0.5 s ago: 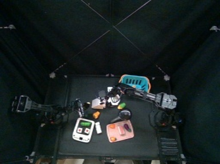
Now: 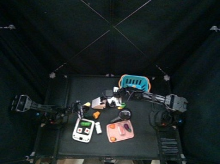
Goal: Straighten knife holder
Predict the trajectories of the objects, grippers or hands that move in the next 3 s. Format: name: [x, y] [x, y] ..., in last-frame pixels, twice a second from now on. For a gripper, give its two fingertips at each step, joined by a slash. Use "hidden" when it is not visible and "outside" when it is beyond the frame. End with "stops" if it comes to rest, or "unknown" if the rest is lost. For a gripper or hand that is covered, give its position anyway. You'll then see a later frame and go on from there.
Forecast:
left gripper: [89, 110]/[88, 107] [92, 114]/[92, 110] [95, 115]/[95, 109] [96, 111]/[94, 105] [98, 108]/[93, 101] [97, 106]/[93, 99] [98, 105]/[94, 98]
right gripper: [102, 103]/[102, 98] [105, 104]/[106, 98] [106, 104]/[108, 98] [105, 103]/[106, 97] [104, 103]/[105, 97] stops

